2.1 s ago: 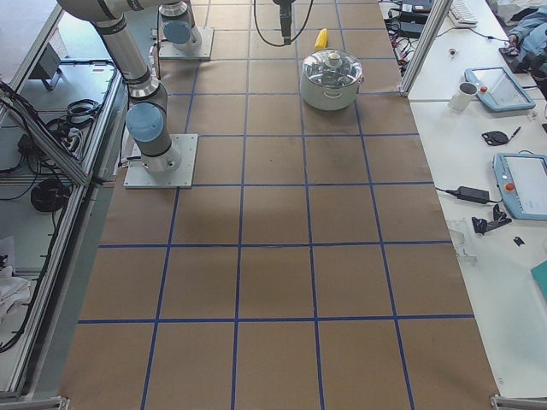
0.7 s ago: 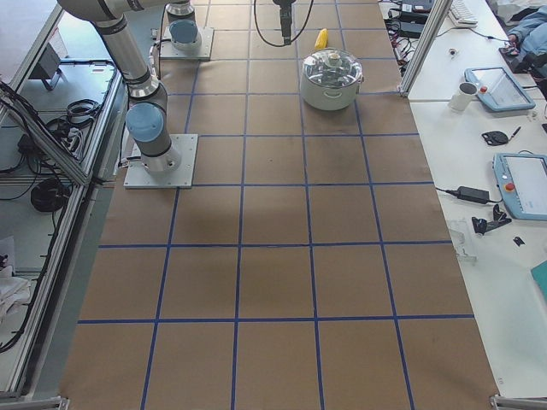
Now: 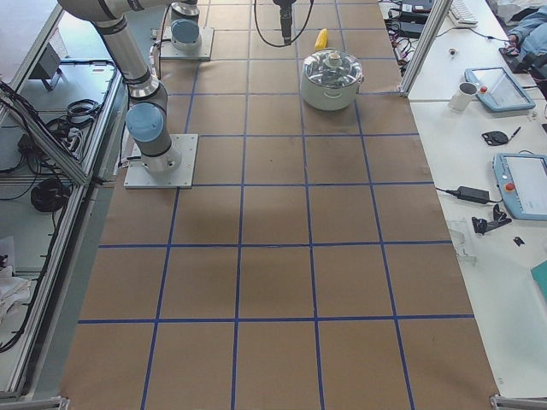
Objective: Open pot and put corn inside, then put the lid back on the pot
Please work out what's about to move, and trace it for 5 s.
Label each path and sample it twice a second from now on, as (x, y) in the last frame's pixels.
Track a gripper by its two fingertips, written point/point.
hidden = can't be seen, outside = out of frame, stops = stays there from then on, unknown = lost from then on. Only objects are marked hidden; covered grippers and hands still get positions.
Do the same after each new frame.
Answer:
yellow corn cob: (321, 39) (321, 39) (321, 39) (321, 39) (322, 37) (323, 31) (325, 26) hidden hidden hidden hidden
robot's left gripper: (327, 3)/(310, 8) (332, 22)/(314, 23) (333, 32)/(315, 33) (331, 39)/(314, 39) (331, 42)/(314, 42) (329, 42)/(321, 42) (330, 23)/(322, 24) (327, 3)/(321, 5) stops
robot's right gripper: (289, 31)/(289, 47) (289, 32)/(289, 47) (289, 32)/(289, 47) (289, 32)/(289, 48) (289, 32)/(289, 47) (289, 32)/(289, 48) (288, 32)/(288, 47) (298, 34)/(300, 49) (328, 38)/(332, 53) (335, 46)/(337, 62) (334, 52)/(337, 66)

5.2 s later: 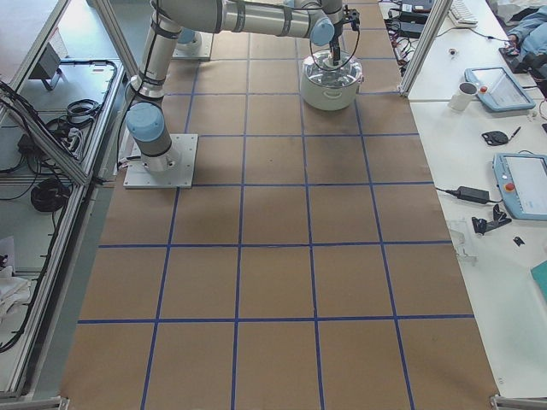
yellow corn cob: hidden hidden hidden hidden hidden (334, 51) (331, 65) (330, 72) (328, 79) stops
glass pot lid with knob: (332, 68) (332, 64) (333, 60) (326, 60) (313, 63) (305, 65) (305, 65) (307, 66) (309, 67) (316, 65) (324, 62)
robot's left gripper: (325, 5)/(320, 8) (325, 6)/(320, 8) (326, 5)/(321, 7) (328, 9)/(323, 12) (333, 22)/(327, 26) (336, 51)/(330, 55) (336, 64)/(330, 67) (339, 60)/(326, 67) (336, 42)/(318, 51) (330, 10)/(318, 19) outside
robot's right gripper: (333, 55)/(337, 67) (333, 59)/(336, 67) (336, 53)/(339, 61) (327, 46)/(331, 54) (312, 52)/(316, 60) (306, 52)/(310, 60) (306, 52)/(310, 60) (307, 52)/(311, 60) (311, 53)/(315, 62) (327, 52)/(330, 60) (330, 49)/(331, 57)

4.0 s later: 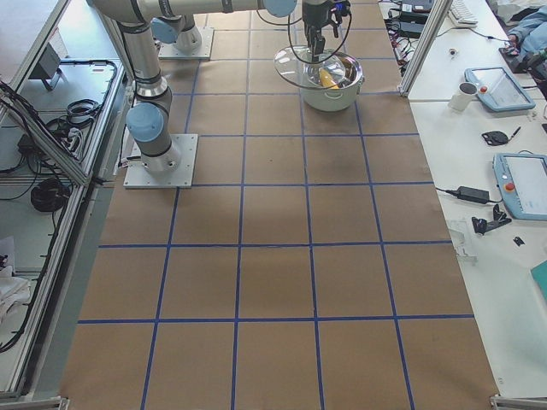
glass pot lid with knob: (309, 67) (317, 64) (324, 62) (330, 61) (332, 64) (333, 66) stops
robot's left gripper: (336, 41)/(318, 50) (329, 8)/(317, 18) outside outside outside outside outside stops
robot's right gripper: (311, 54)/(315, 62) (327, 52)/(330, 60) (330, 49)/(331, 57) (332, 52)/(333, 60) (334, 54)/(336, 62) (335, 57)/(337, 65) stops

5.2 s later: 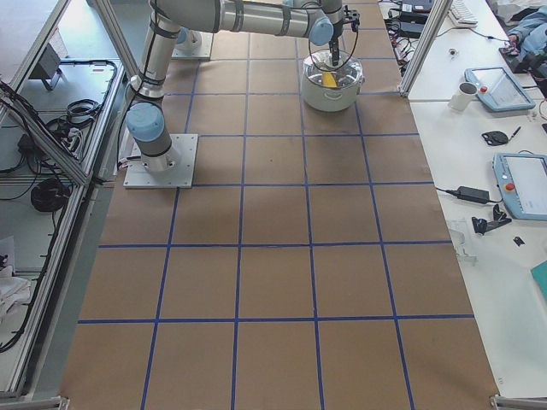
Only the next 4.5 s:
robot's left gripper: outside/(294, 1) outside/(293, 2) outside/(292, 1) outside/(290, 1) outside outside outside outside outside outside
robot's right gripper: (335, 60)/(336, 67) (335, 60)/(336, 68) (335, 60)/(336, 68) (335, 61)/(336, 68) (334, 59)/(336, 70) (323, 45)/(326, 60) (300, 46)/(301, 61) (286, 37)/(287, 53) stops

